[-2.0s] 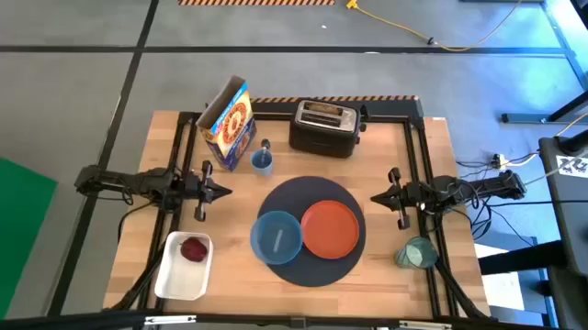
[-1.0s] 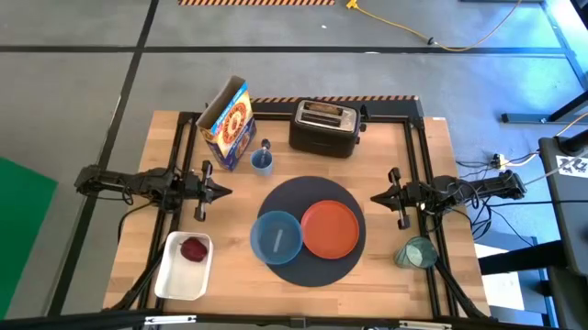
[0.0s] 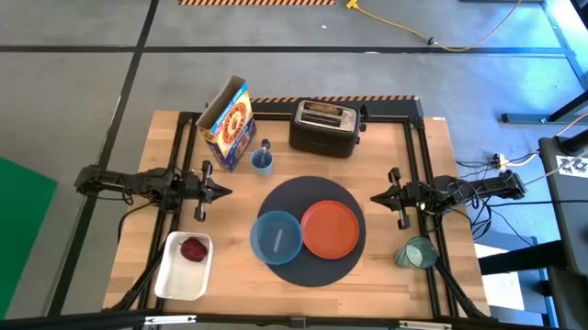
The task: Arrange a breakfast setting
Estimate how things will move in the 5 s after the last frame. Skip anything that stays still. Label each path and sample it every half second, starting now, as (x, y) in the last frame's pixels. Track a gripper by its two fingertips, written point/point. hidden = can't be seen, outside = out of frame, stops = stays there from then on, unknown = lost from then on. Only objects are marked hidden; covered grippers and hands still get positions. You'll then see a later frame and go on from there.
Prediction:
robot's left gripper: (232, 192)/(232, 192) (232, 192)/(232, 192) (232, 192)/(232, 192) (231, 189)/(231, 189) (230, 174)/(230, 174) (227, 166)/(227, 168) (223, 158)/(226, 164) (210, 158)/(216, 165) (208, 158)/(222, 167) (206, 147)/(223, 156) (209, 146)/(227, 155)
robot's right gripper: (371, 200)/(371, 200) (371, 200)/(371, 200) (371, 200)/(371, 200) (373, 196)/(373, 196) (374, 190)/(374, 190) (383, 160)/(388, 152) (381, 159)/(390, 149) (380, 159)/(389, 150) (378, 162)/(388, 151) (378, 158)/(390, 146) (373, 160)/(384, 148)

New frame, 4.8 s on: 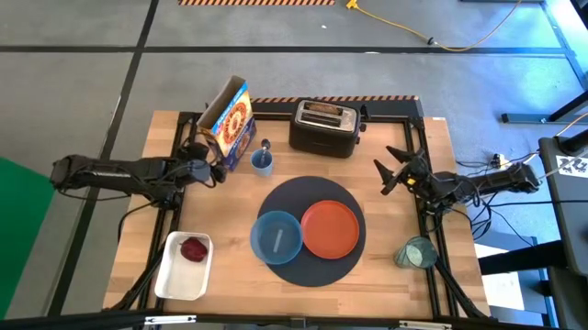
cereal box: (227, 124) (227, 123) (229, 117) (233, 112) (238, 109) (237, 110) (231, 109) (229, 109) (234, 115) (239, 120) (249, 126)
robot's left gripper: (210, 149)/(227, 158) (209, 143)/(229, 150) (214, 138)/(229, 145) (217, 133)/(227, 139) (215, 123)/(226, 130) (218, 133)/(228, 140) (217, 130)/(229, 137) (219, 128)/(226, 132) (219, 126)/(226, 131) (217, 123)/(224, 130) (223, 125)/(228, 134)
robot's right gripper: (374, 160)/(386, 148) (371, 160)/(383, 148) (369, 161)/(381, 149) (362, 166)/(372, 152) (345, 153)/(356, 138) (333, 143)/(340, 126) (329, 148)/(335, 131) (329, 148)/(335, 131) (328, 148)/(335, 131) (327, 148)/(332, 130) (326, 143)/(330, 122)

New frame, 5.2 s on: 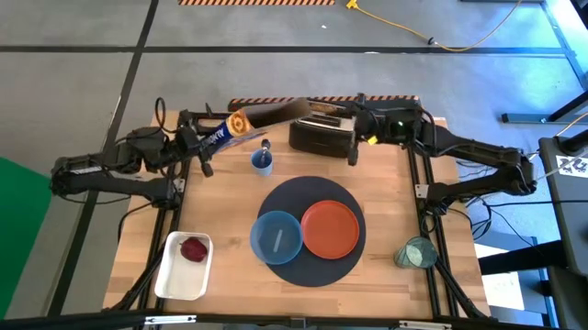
cereal box: (253, 129) (259, 132) (265, 134) (270, 137) (271, 143) (273, 142) (276, 139) stops
robot's left gripper: (228, 129)/(231, 139) (237, 130)/(241, 140) (244, 132)/(247, 142) (246, 133)/(249, 142) (249, 137)/(251, 148) (244, 135)/(248, 151) (247, 137)/(252, 160) (245, 132)/(251, 153) (251, 135)/(255, 151) (259, 137)/(262, 150) (259, 137)/(261, 143)
robot's right gripper: (320, 135)/(324, 113) (311, 143)/(313, 119) (301, 139)/(303, 122) (302, 145)/(302, 128) (296, 143)/(296, 135) (303, 137)/(303, 136) (308, 133)/(308, 133) (308, 139)/(308, 138) (311, 140)/(311, 140) (313, 140)/(313, 140) (313, 130)/(314, 124)

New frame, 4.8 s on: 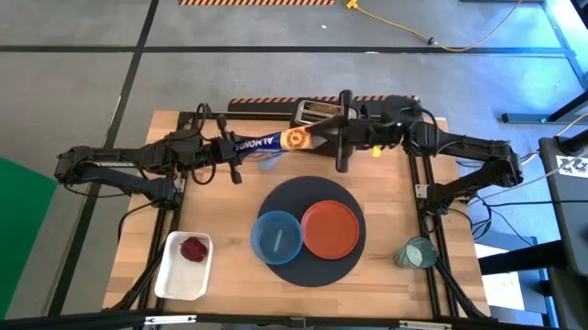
cereal box: (277, 143) (280, 140) (280, 140) (279, 140) (278, 140) (277, 142) (276, 146) (266, 157) (231, 190) (223, 203) (232, 207)
robot's left gripper: (260, 139)/(261, 145) (259, 137)/(261, 143) (259, 137)/(261, 143) (260, 138)/(262, 146) (258, 134)/(262, 153) (259, 140)/(261, 153) (258, 141)/(259, 146) (241, 156)/(241, 161) (206, 186)/(205, 191) (204, 192)/(201, 197) (208, 186)/(206, 190)
robot's right gripper: (306, 130)/(306, 130) (330, 131)/(333, 112) (316, 144)/(317, 128) (303, 143)/(302, 142) (299, 140)/(299, 140) (299, 144)/(299, 144) (309, 138)/(310, 128) (350, 134)/(357, 117) (340, 152)/(346, 139) stops

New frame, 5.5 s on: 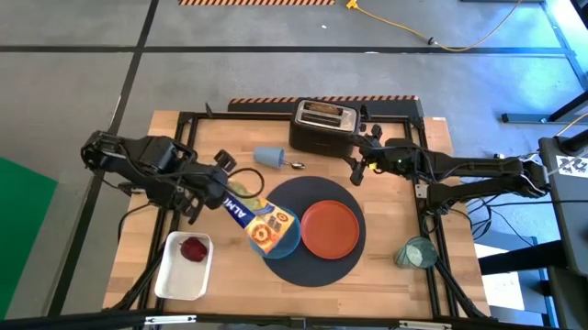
cereal box: (242, 211) (239, 206) (238, 203) (238, 202) (239, 204) (240, 205) (239, 212) (230, 210) (228, 200) (235, 174) (241, 148)
robot's left gripper: (225, 188)/(222, 192) (226, 187)/(222, 190) (226, 188)/(222, 189) (228, 189)/(225, 191) (232, 191)/(229, 192) (230, 194)/(226, 196) (226, 196)/(223, 198) (215, 199)/(214, 200) (205, 188)/(204, 190) (204, 164)/(204, 166) (221, 159)/(222, 160)
robot's right gripper: (336, 153)/(342, 141) (336, 153)/(341, 141) (336, 153)/(341, 141) (335, 153)/(341, 141) (336, 153)/(341, 141) (336, 153)/(342, 142) (336, 154)/(342, 142) (335, 155)/(341, 143) (332, 158)/(337, 146) (321, 161)/(323, 148) (310, 168)/(308, 146)

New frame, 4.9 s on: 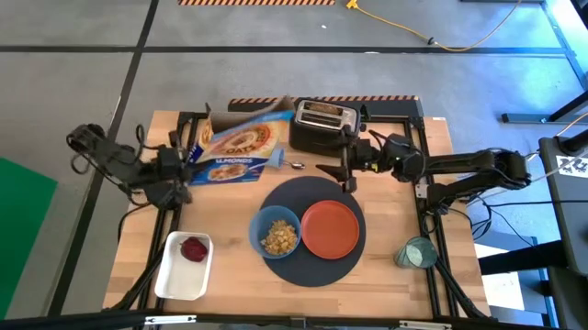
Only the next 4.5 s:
cereal box: (239, 147) (250, 152) (253, 152) (254, 160) (253, 165) (254, 162) (245, 142) (225, 125) (220, 122) (217, 121)
robot's left gripper: (217, 158)/(217, 160) (231, 168)/(231, 170) (233, 168)/(233, 170) (239, 160)/(242, 172) (231, 147)/(236, 163) (232, 150)/(233, 151) (225, 132)/(226, 132) (213, 127)/(213, 127) (210, 125)/(212, 126) (198, 116)/(209, 121)
robot's right gripper: (316, 165)/(315, 147) (292, 162)/(288, 135) (281, 165)/(278, 147) (280, 162)/(280, 158) (282, 163)/(282, 161) (283, 166)/(282, 159) (294, 156)/(295, 137) (300, 172)/(300, 155) (299, 179)/(300, 162) (300, 176)/(303, 160)

